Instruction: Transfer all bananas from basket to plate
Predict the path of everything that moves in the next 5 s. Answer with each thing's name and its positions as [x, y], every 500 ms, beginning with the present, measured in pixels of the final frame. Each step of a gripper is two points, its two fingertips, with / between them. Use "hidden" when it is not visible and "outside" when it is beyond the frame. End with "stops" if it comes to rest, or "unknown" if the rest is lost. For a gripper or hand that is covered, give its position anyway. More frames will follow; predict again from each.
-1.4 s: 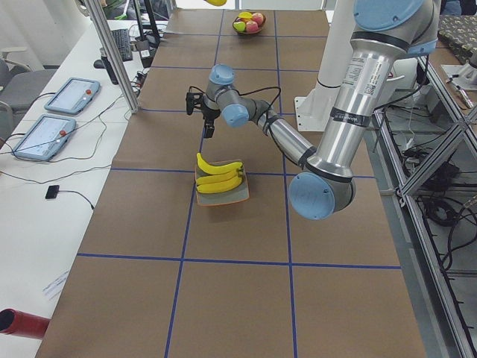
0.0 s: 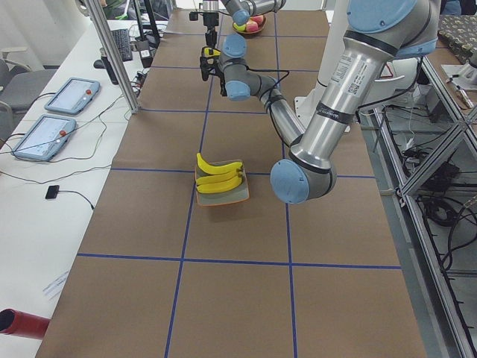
yellow banana: [219, 53] [225, 56] [231, 58] [236, 61] [236, 63] stops
robot's left gripper: [222, 92]/[220, 73] [227, 88]/[225, 69] [228, 87]/[227, 67] [232, 82]/[229, 63] [236, 79]/[231, 60] [236, 79]/[231, 60] [237, 79]/[232, 61] [239, 79]/[234, 61] [242, 79]/[238, 62] [244, 78]/[240, 63] [243, 75]/[241, 66]
robot's right gripper: [212, 54]/[213, 53] [220, 61]/[221, 60] [223, 62]/[224, 62] [223, 65]/[224, 64] stops

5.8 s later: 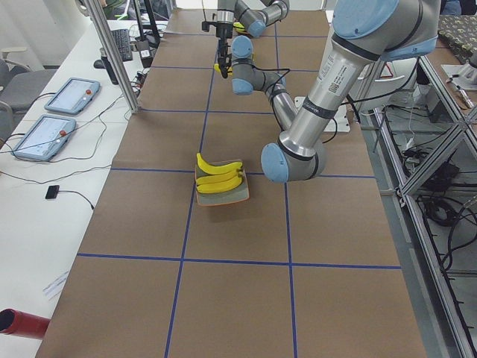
yellow banana: [234, 67] [227, 84] [220, 102] [217, 126] [216, 152] [214, 178] [214, 184] [215, 186] [216, 188] [217, 190] [217, 193]
robot's left gripper: [244, 76]/[241, 68] [243, 79]/[240, 71] [234, 103]/[231, 95] [223, 136]/[218, 129] [225, 167]/[220, 159] [228, 181]/[224, 173] [228, 186]/[225, 177] [228, 189]/[225, 180] [228, 192]/[225, 183] [227, 191]/[223, 183] [230, 192]/[221, 175]
robot's right gripper: [221, 65]/[223, 65] [214, 57]/[218, 58] [203, 47]/[208, 47] [201, 48]/[206, 47] [201, 50]/[206, 49] stops

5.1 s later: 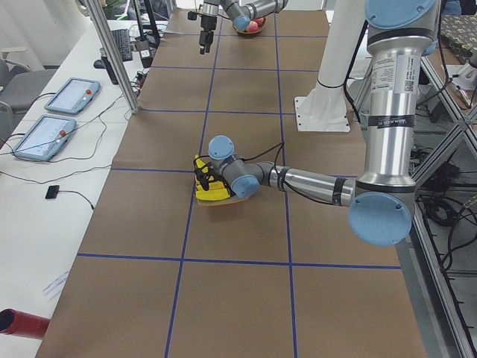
robot's left gripper: [230, 192]/[221, 175] [227, 184]/[219, 166] [209, 181]/[205, 161] [192, 193]/[194, 173] [187, 212]/[196, 192] [193, 242]/[197, 216] [204, 267]/[209, 239] [202, 271]/[207, 243] [200, 263]/[204, 236] stops
robot's right gripper: [202, 53]/[207, 52] [201, 50]/[206, 48] [200, 36]/[203, 32] [212, 21]/[211, 14] [227, 8]/[225, 1] [237, 1]/outside [240, 2]/outside stops

